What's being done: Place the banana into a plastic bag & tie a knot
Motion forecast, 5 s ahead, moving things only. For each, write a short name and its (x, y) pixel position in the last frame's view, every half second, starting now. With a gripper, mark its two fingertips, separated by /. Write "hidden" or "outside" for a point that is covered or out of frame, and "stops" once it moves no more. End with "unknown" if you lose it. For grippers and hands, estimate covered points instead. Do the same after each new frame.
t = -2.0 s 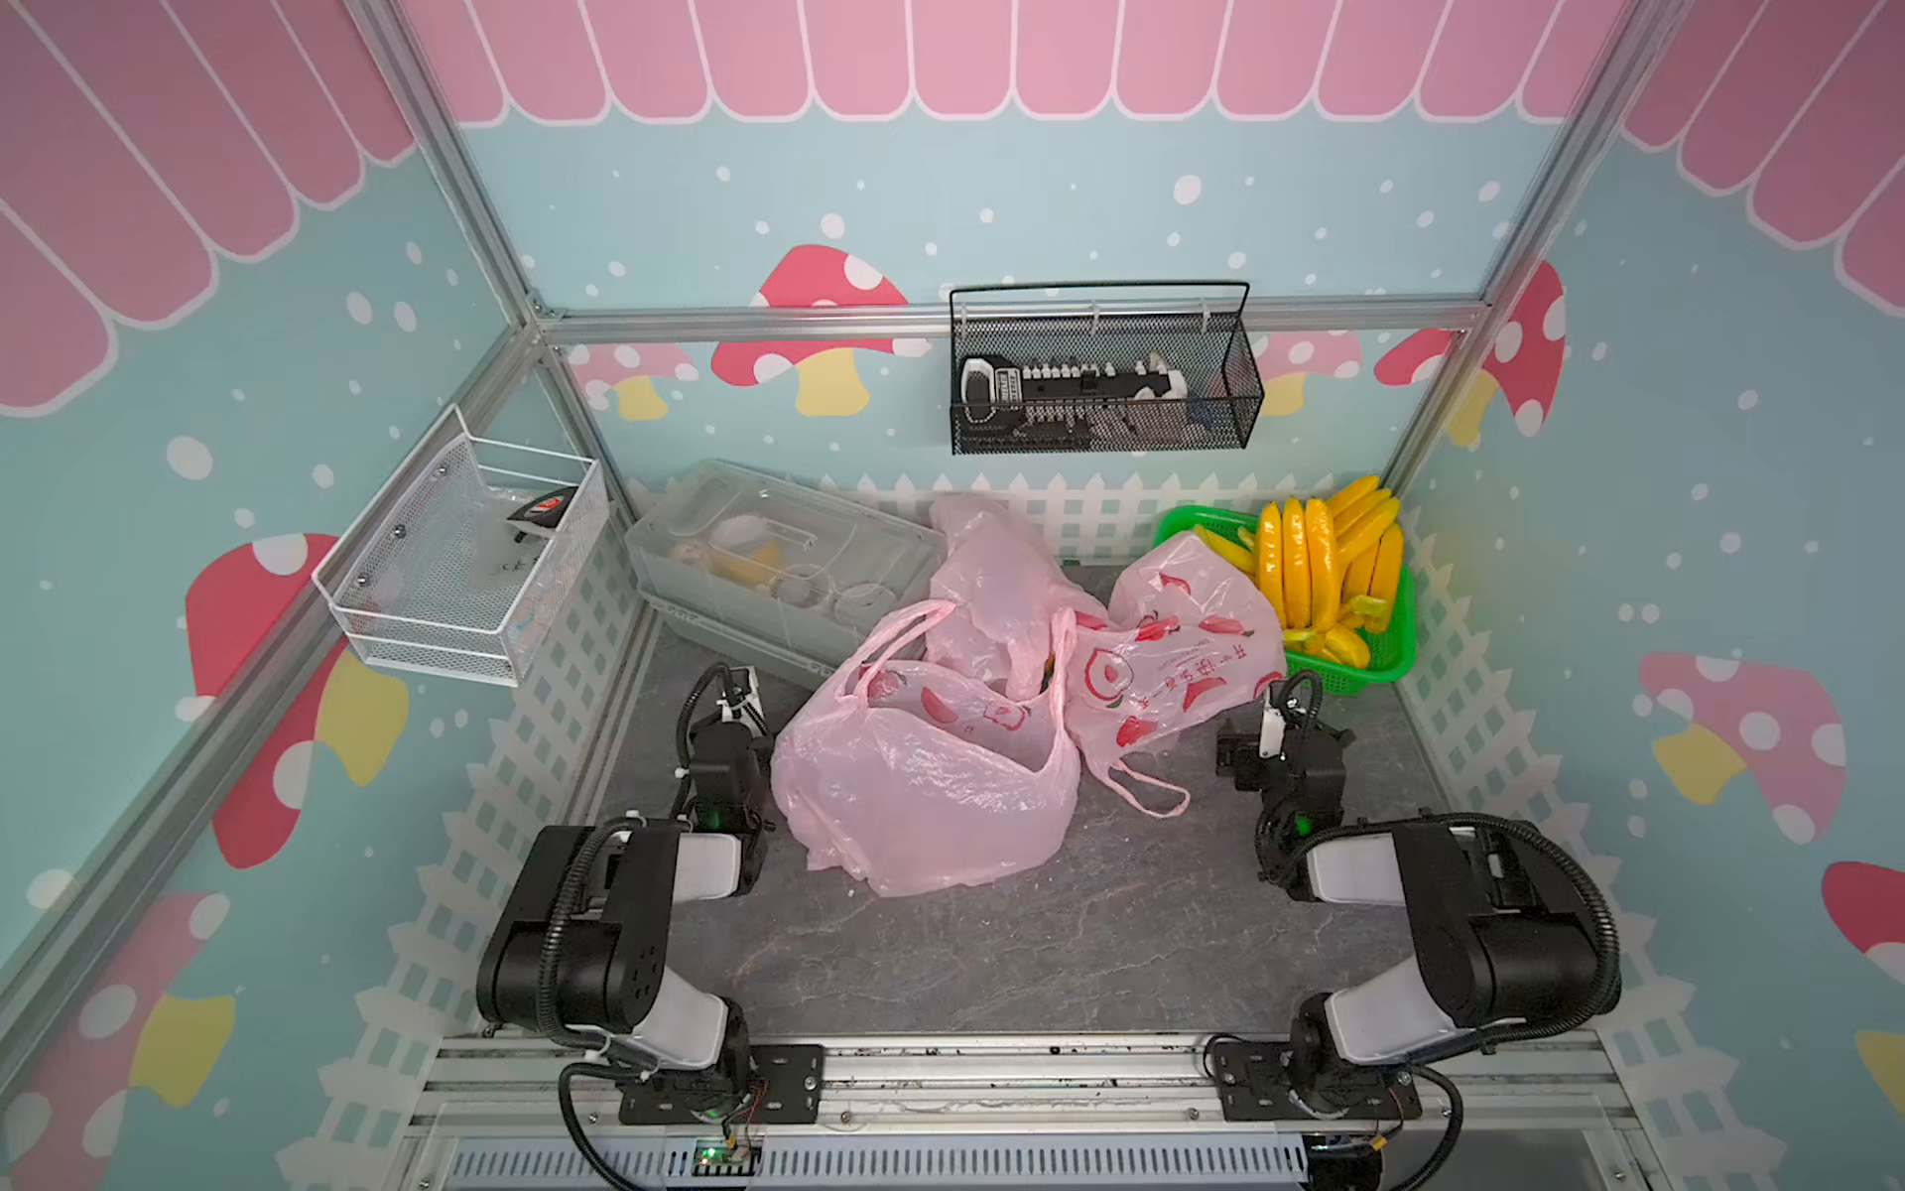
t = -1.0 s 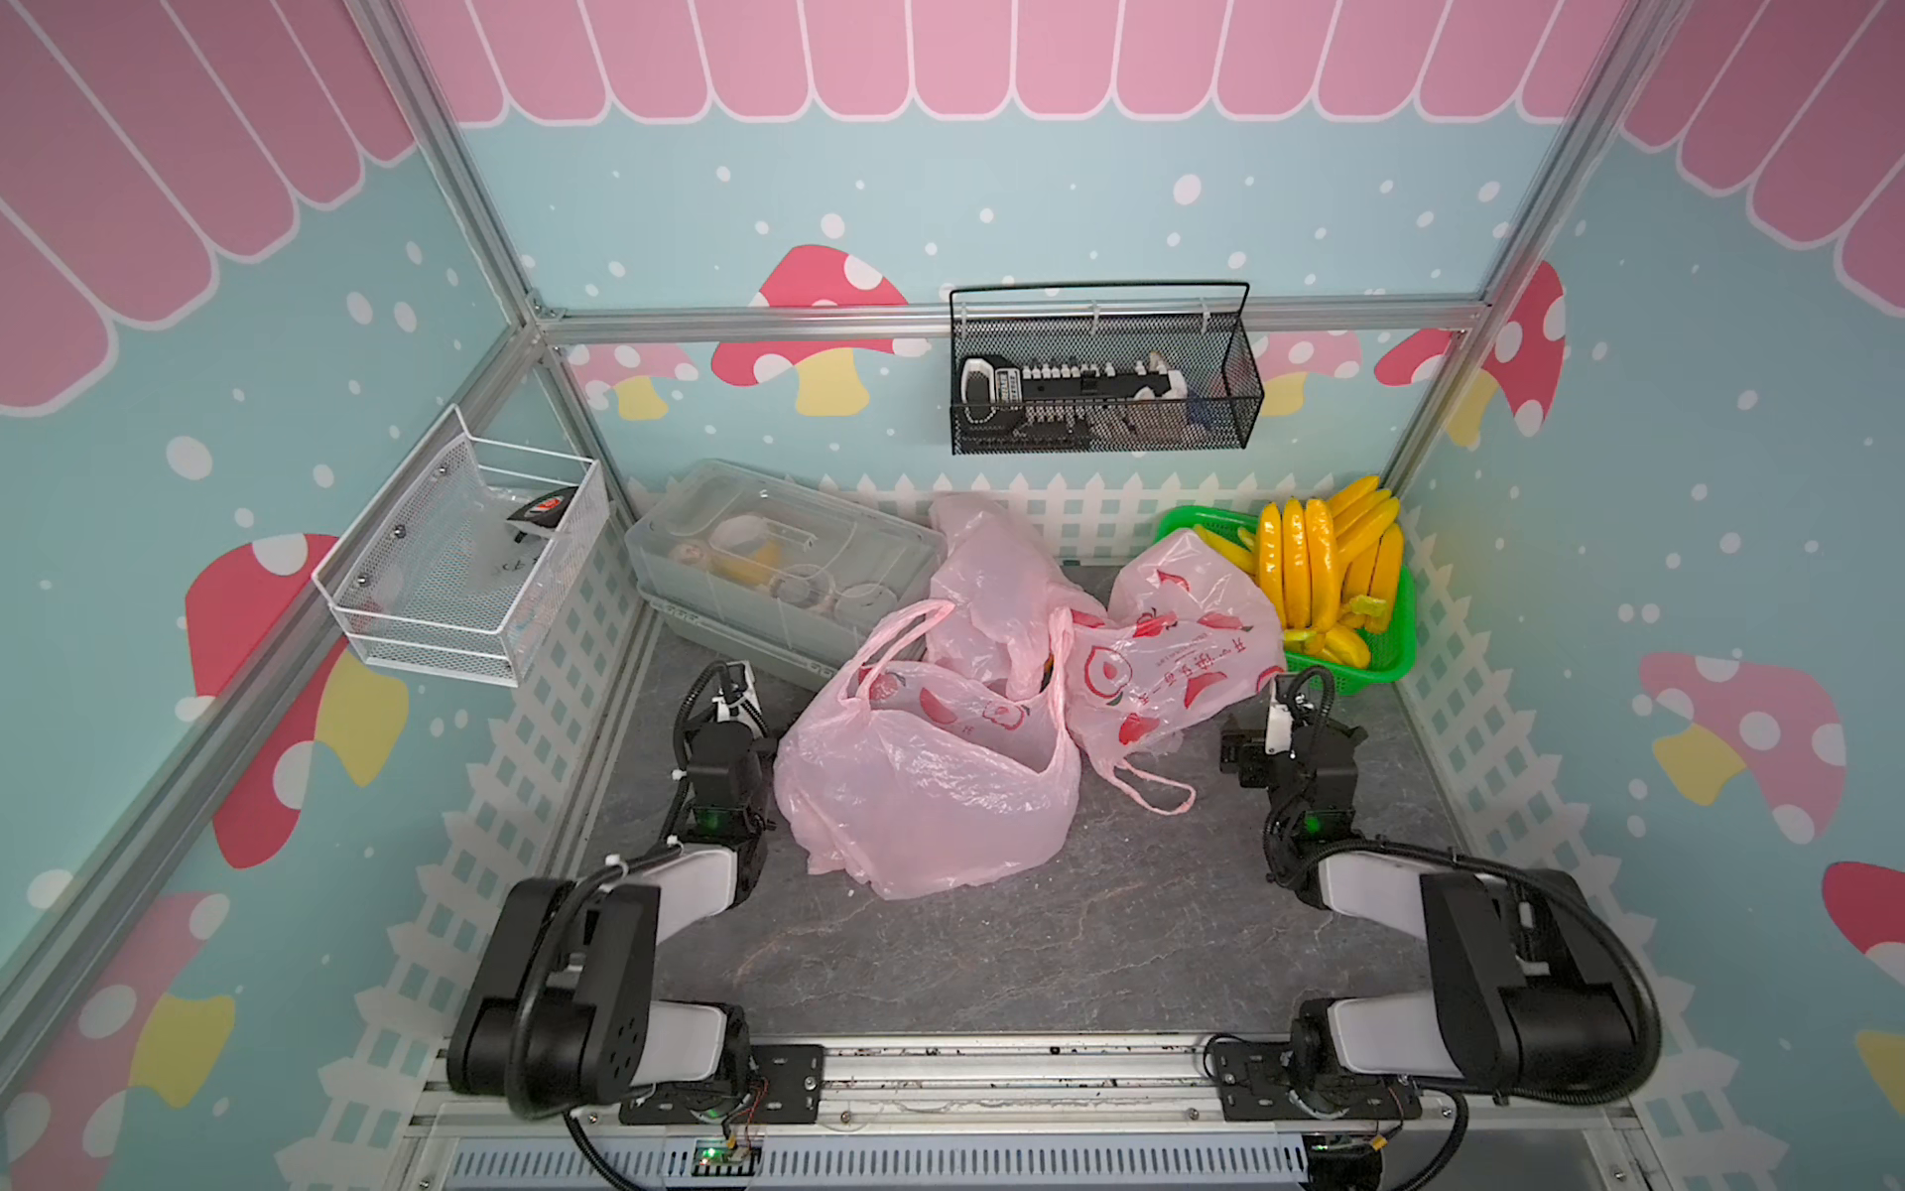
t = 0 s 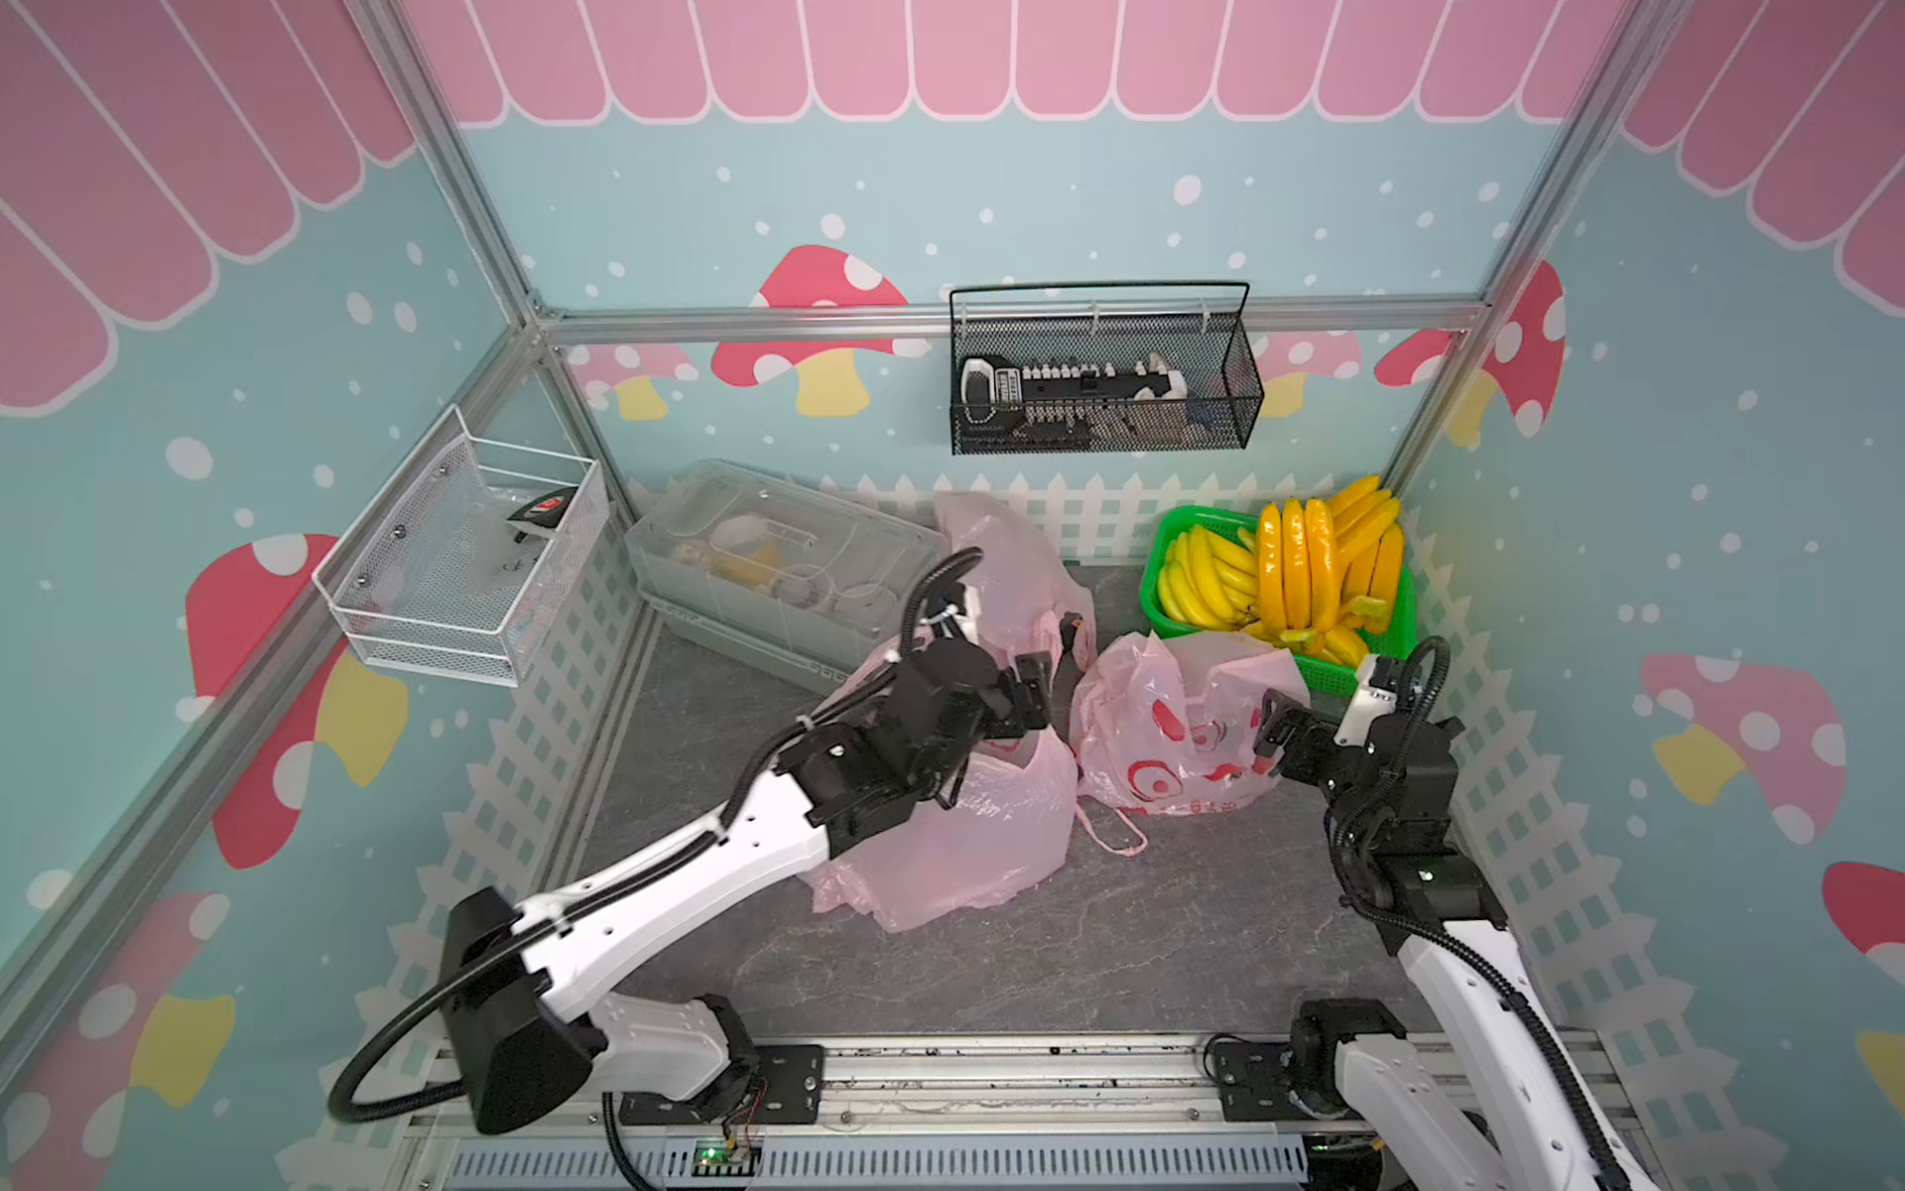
pink plastic bag: (938, 801) (928, 799) (926, 797) (938, 796) (971, 810) (979, 816) (981, 835) (986, 846) (969, 755) (907, 718) (958, 757)
robot's left gripper: (977, 666)/(1051, 662) (1023, 710)/(1099, 719) (1055, 709)/(1073, 712) (1039, 666)/(1039, 666) (1070, 671)/(1070, 671) (984, 678)/(1016, 669) (835, 753)/(897, 725) (863, 792)/(899, 778) (886, 691)/(886, 691) (827, 646)/(828, 646) (899, 719)/(900, 719)
robot's right gripper: (1269, 693)/(1343, 719) (1234, 718)/(1304, 736) (1202, 709)/(1268, 716) (1092, 780)/(1142, 759) (1039, 767)/(1074, 747) (1066, 748)/(1066, 747) (1076, 771)/(1077, 771) (1078, 769)/(1078, 769) (1069, 771)/(1084, 759) (1074, 763)/(1122, 726) (1250, 561)/(1314, 574)

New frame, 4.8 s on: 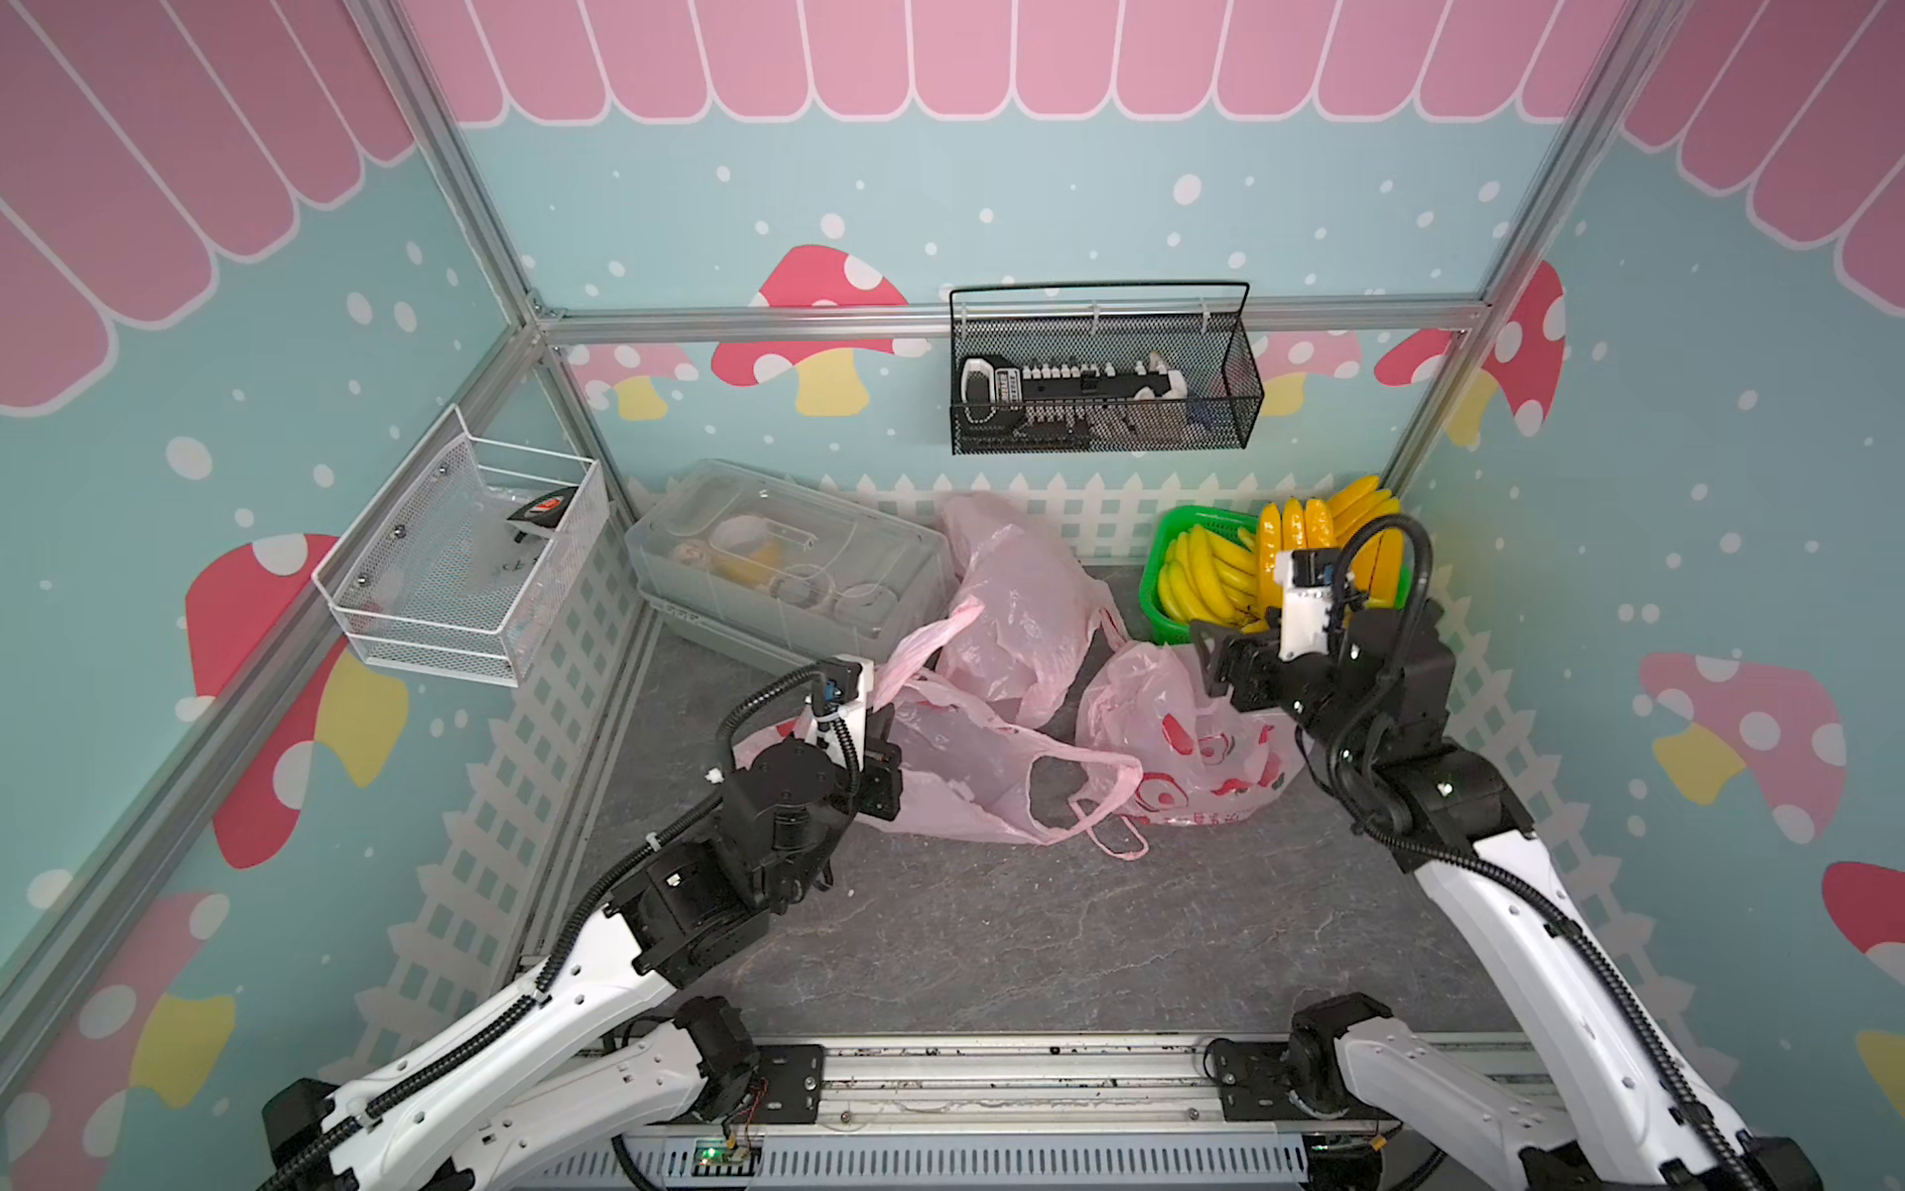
orange-yellow banana bunch: (1298, 566) (1298, 566) (1300, 563) (1302, 561) (1288, 560) (1256, 559) (1253, 557) (1253, 557) (1247, 557) (1241, 536) (1149, 566)
robot's right gripper: (1197, 619)/(1263, 614) (1284, 559)/(1343, 581) (1318, 567)/(1374, 595) (1282, 606)/(1326, 638) (1284, 618)/(1299, 631) (1293, 604)/(1296, 607) (1291, 591)/(1315, 608) (1256, 608)/(1296, 639) (1272, 615)/(1276, 619) (1274, 594)/(1279, 598) (1210, 627)/(1217, 628)

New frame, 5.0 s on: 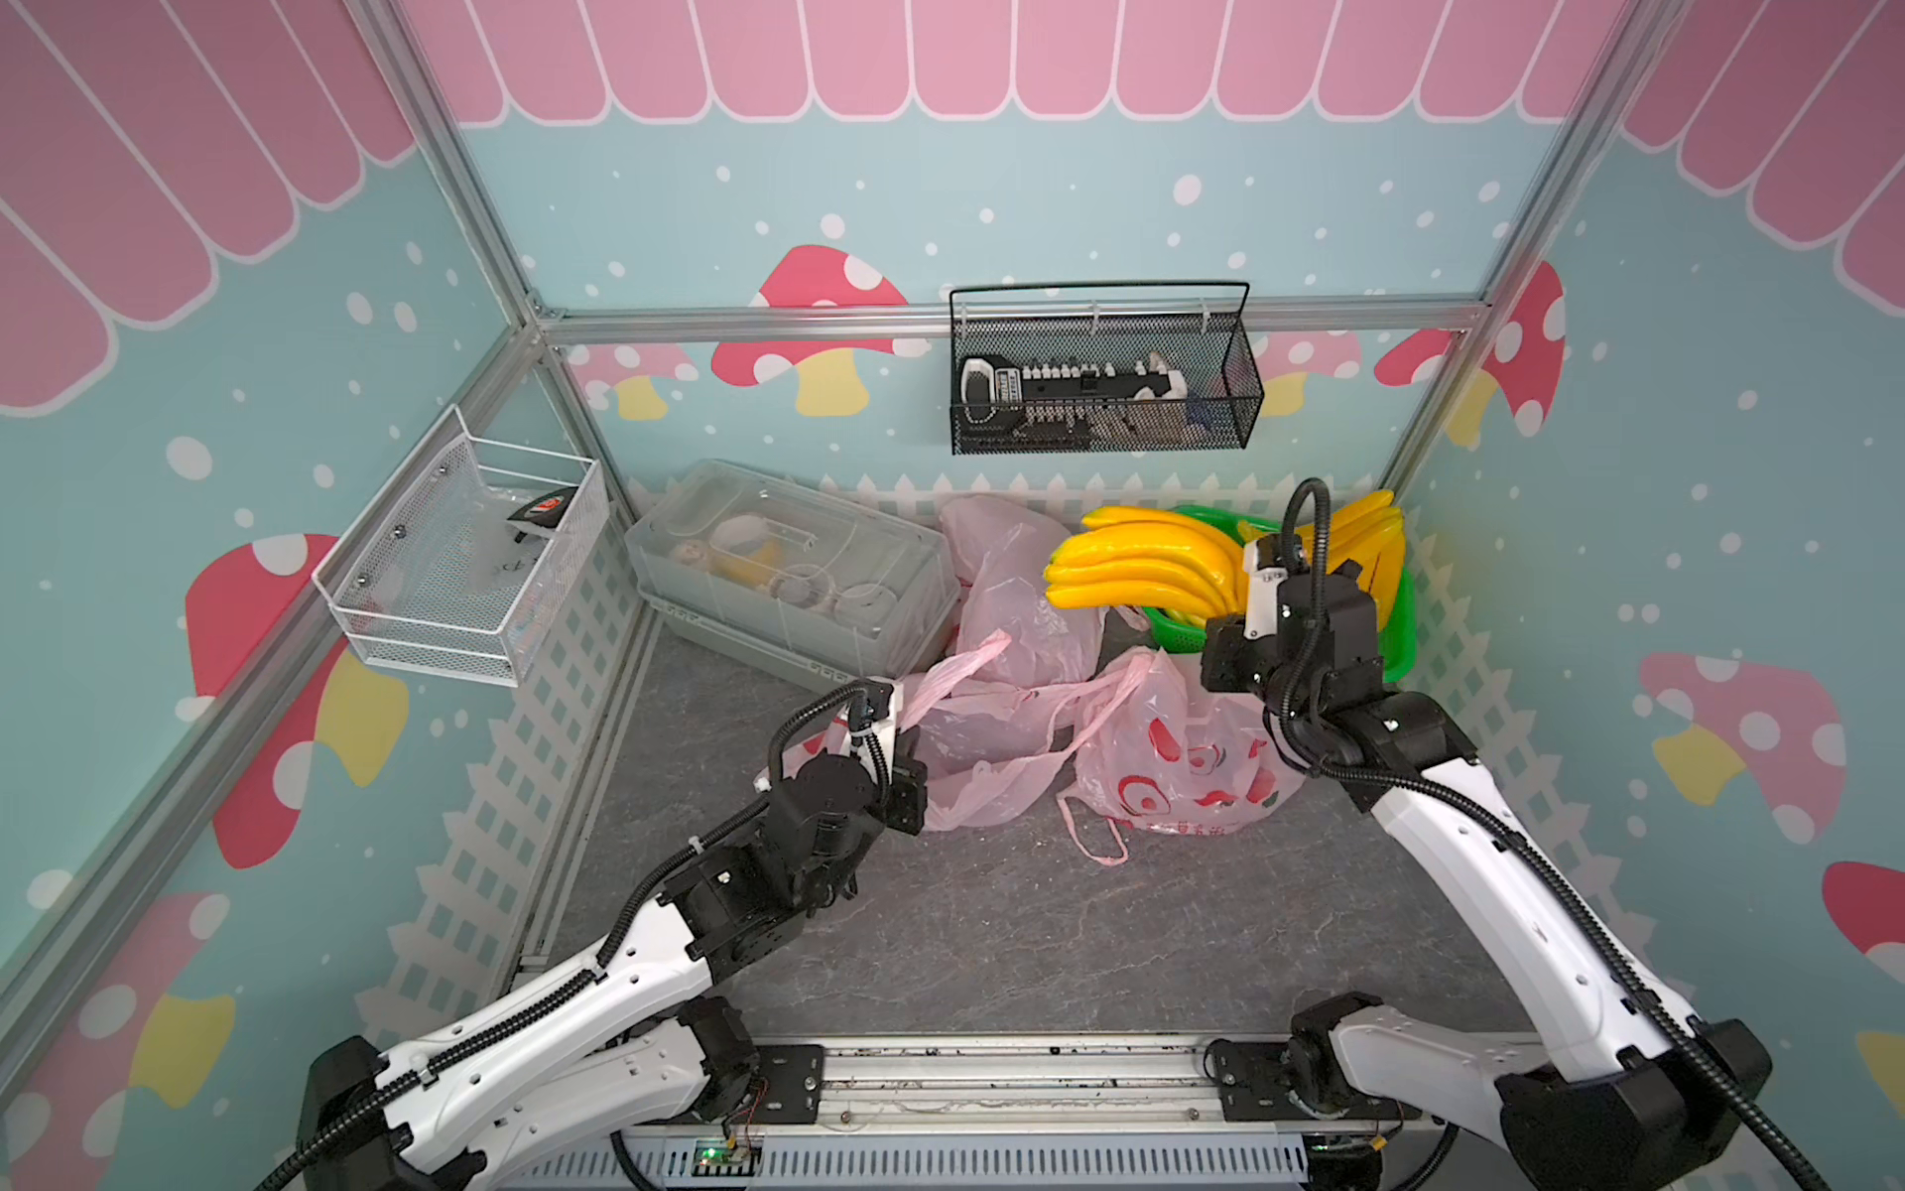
pink plastic bag: (985, 747) (988, 747) (982, 747) (964, 762) (979, 756) (956, 750) (944, 764) stops
orange-yellow banana bunch: (1149, 566) (1081, 709) (1018, 718) (1015, 732) (991, 727) (961, 741) (947, 765) (935, 783) stops
robot's left gripper: (917, 730)/(917, 730) (927, 714)/(928, 714) (940, 717)/(940, 717) (902, 695)/(902, 695) (952, 717)/(952, 717) (936, 714)/(936, 714) (931, 727)/(931, 727) (893, 725)/(893, 725) stops
robot's right gripper: (1210, 627)/(1217, 627) (1156, 746)/(1163, 744) (1092, 749)/(1098, 746) (1094, 776)/(1100, 773) (1058, 762)/(1065, 758) (983, 776)/(988, 772) (950, 792)/(981, 766) (1060, 693)/(1115, 668) (1179, 573)/(1233, 576) stops

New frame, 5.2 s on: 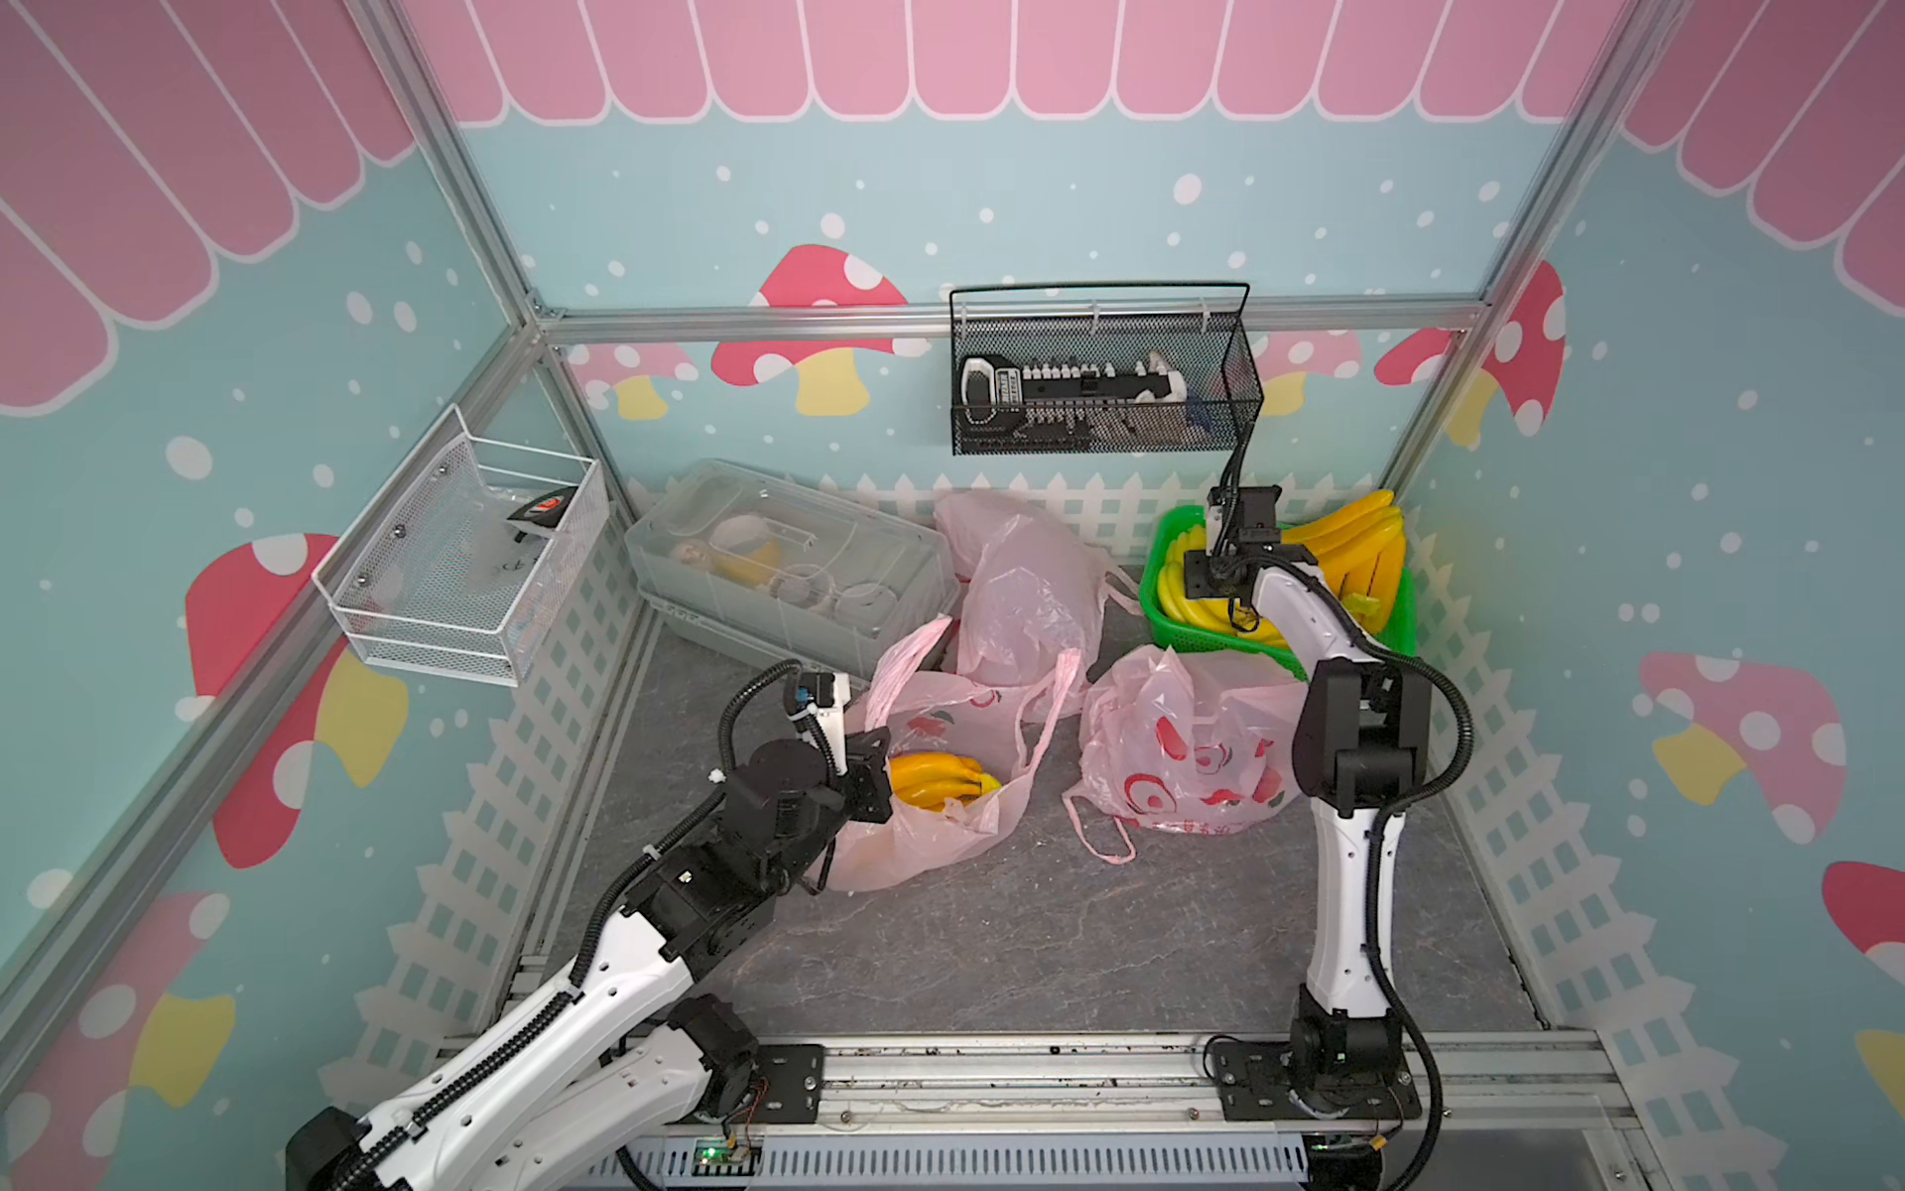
bright yellow banana bunch: (1205, 584) (1205, 584) (1211, 578) (1232, 557) (1253, 560) (1283, 554) (1152, 611) (1022, 668) (955, 719) (957, 765) (934, 774)
robot's right gripper: (1189, 575)/(1222, 575) (1194, 577)/(1212, 577) (1207, 576)/(1224, 577) (1233, 548)/(1250, 551) (1254, 551)/(1272, 555) (1284, 555)/(1304, 560) (1129, 621)/(1148, 613) (1004, 668)/(1017, 655) (975, 729)/(989, 720) (973, 767)/(988, 758) (940, 785)/(955, 772)

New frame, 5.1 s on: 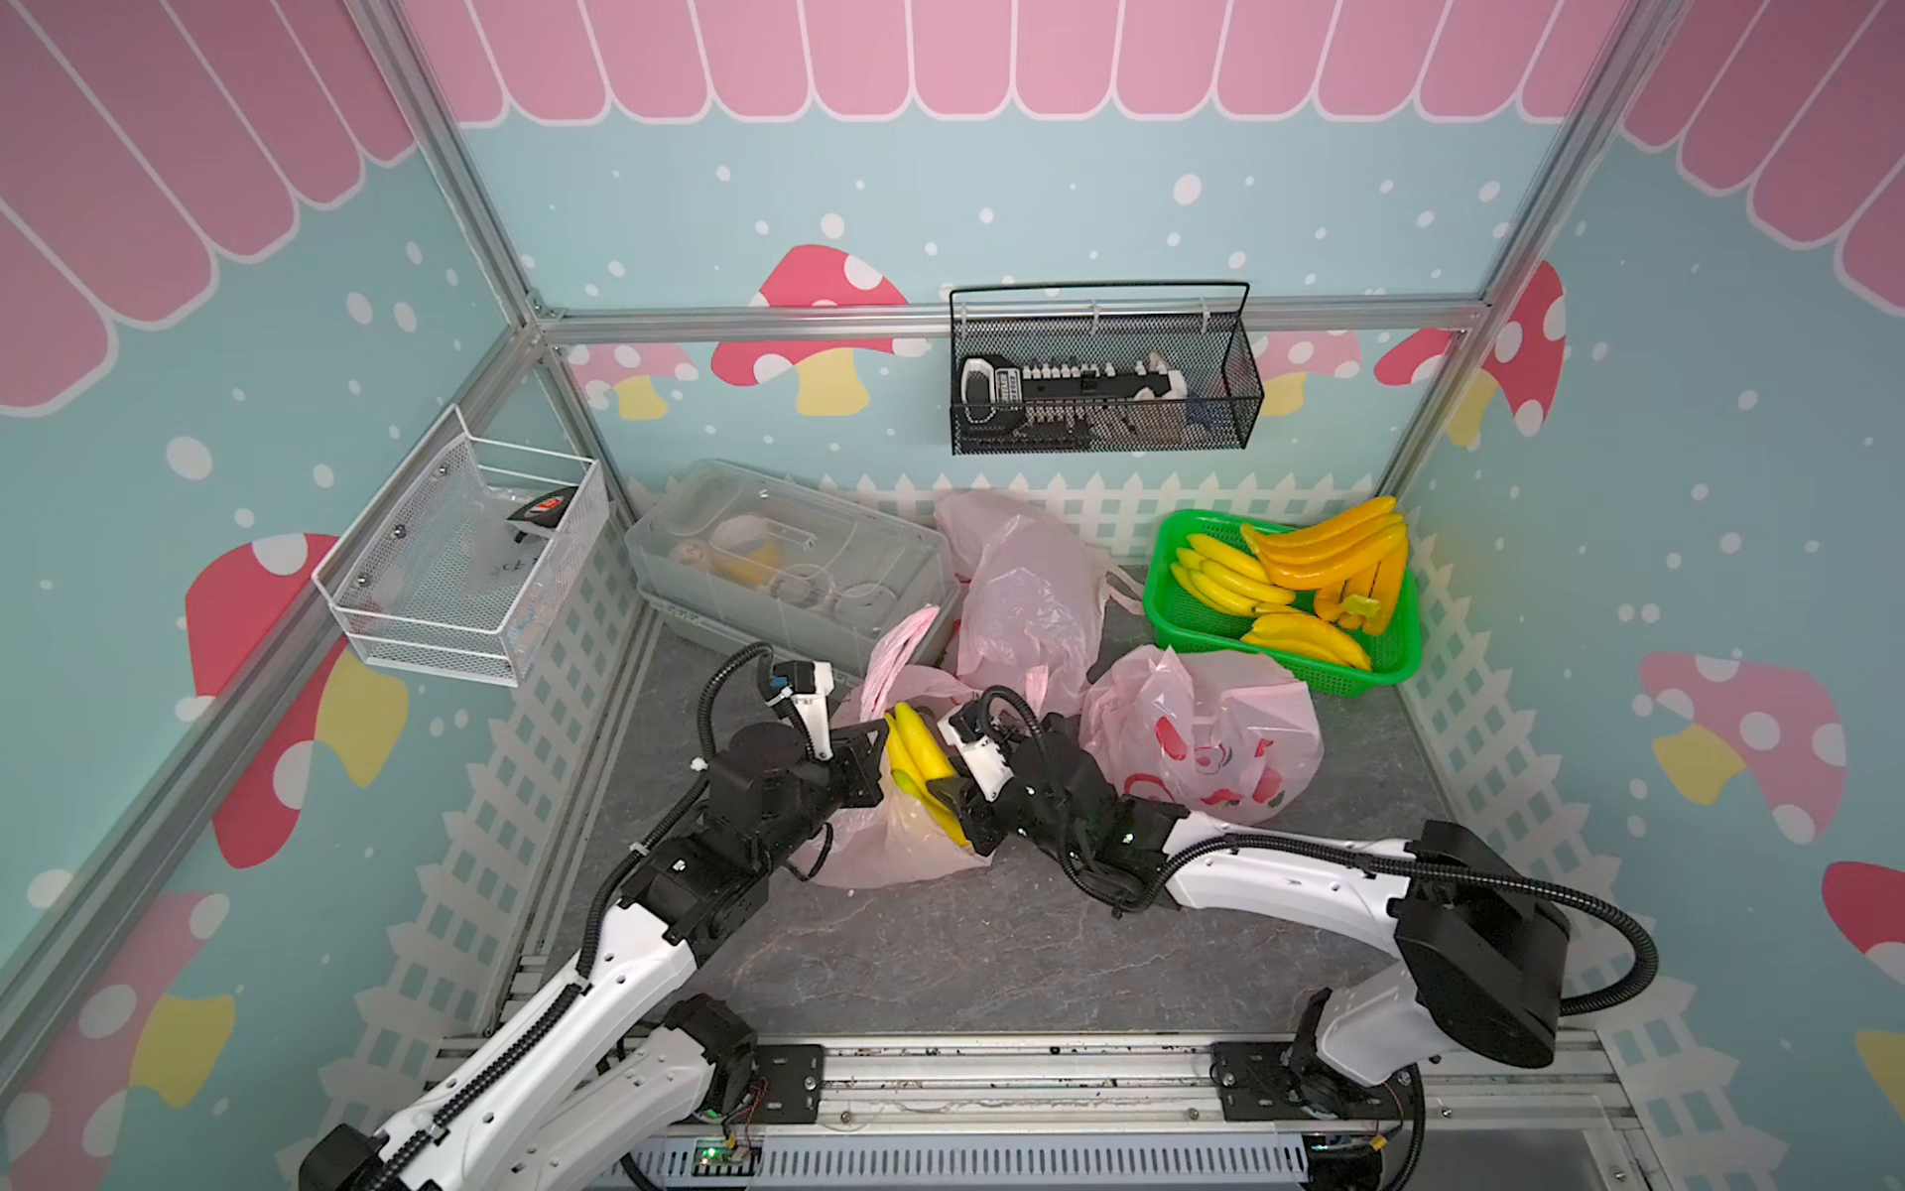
bright yellow banana bunch: (929, 774) (901, 802) (884, 826) (888, 838) (894, 841) stops
robot's left gripper: (884, 726)/(885, 726) (872, 729)/(873, 729) (841, 731)/(842, 731) (878, 743)/(879, 743) (900, 746)/(901, 746) (912, 753)/(912, 753) (901, 752)/(914, 754) (814, 672)/(889, 692) (910, 673)/(968, 705) (959, 701)/(969, 706) (889, 706)/(890, 706)
robot's right gripper: (928, 785)/(943, 771) (878, 814)/(901, 787) (919, 764)/(963, 722) (959, 700)/(1002, 666) (946, 673)/(974, 644) (931, 663)/(951, 641) (947, 643)/(948, 642) (944, 651)/(945, 651) (962, 649)/(962, 648) (963, 647)/(963, 646) (995, 687)/(1028, 652)

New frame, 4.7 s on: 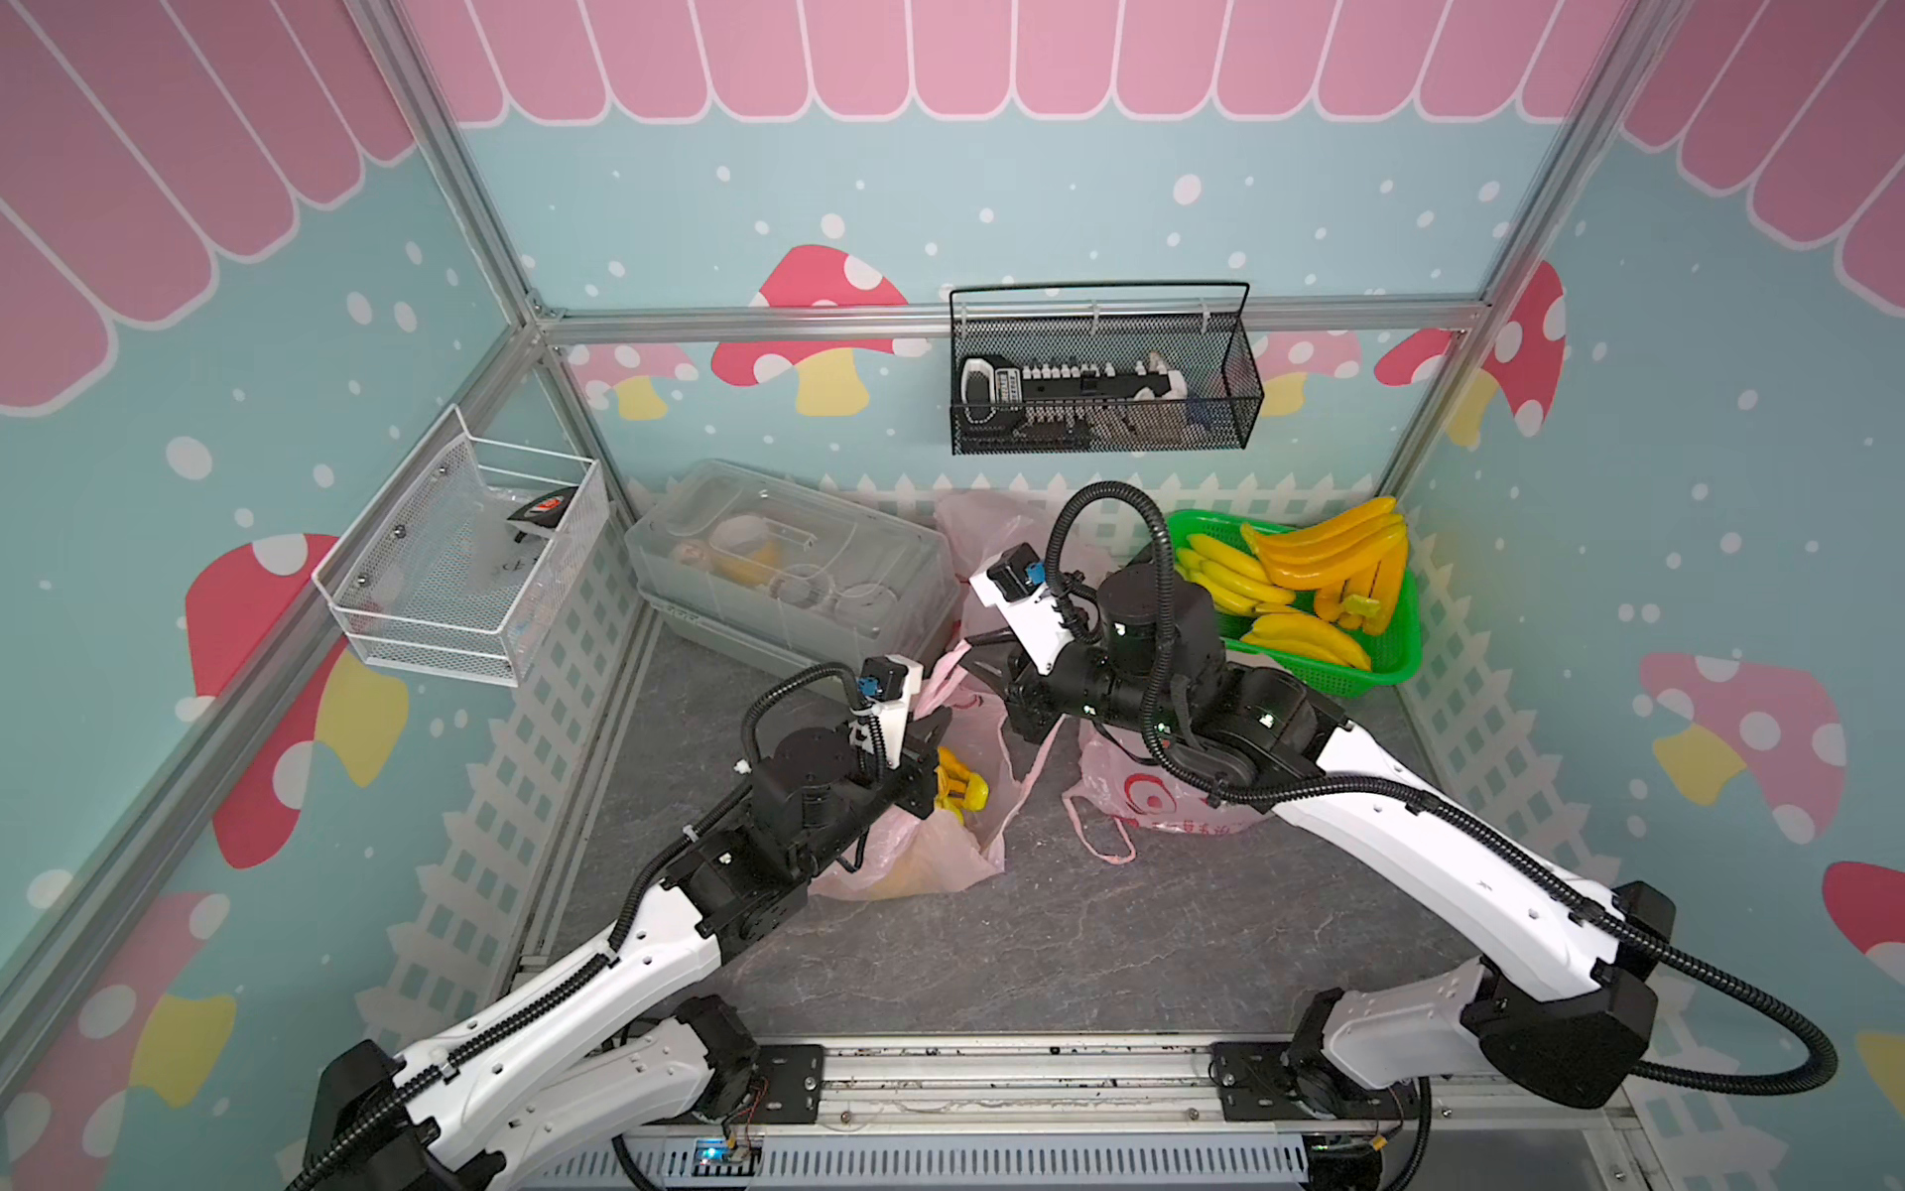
pink plastic bag: (914, 792) (906, 792) (905, 792) (920, 770) (954, 801) (966, 819) stops
orange-yellow banana bunch: (926, 780) (923, 775) (923, 774) (938, 762) (955, 783) (973, 799) stops
bright yellow banana bunch: (908, 837) (905, 834) (905, 834) (937, 816) (967, 846) (976, 859) stops
robot's left gripper: (946, 712)/(947, 713) (898, 710)/(898, 710) (906, 714)/(906, 714) (878, 682)/(878, 682) (940, 700)/(940, 700) (991, 745)/(1000, 751) (1002, 752)/(1023, 772) (1009, 738)/(1038, 773) (1032, 743)/(1048, 765) (1037, 749)/(1041, 754) (1044, 763)/(1047, 767)
robot's right gripper: (960, 655)/(966, 648) (1013, 702)/(1049, 668) (997, 721)/(1022, 700) (1036, 674)/(1037, 673) (1009, 687)/(1009, 686) (1011, 716)/(1011, 715) (1014, 717)/(1015, 717) (1012, 722)/(1013, 721) (1009, 729)/(1009, 728) (1022, 752)/(1041, 705) (1058, 705)/(1087, 661)

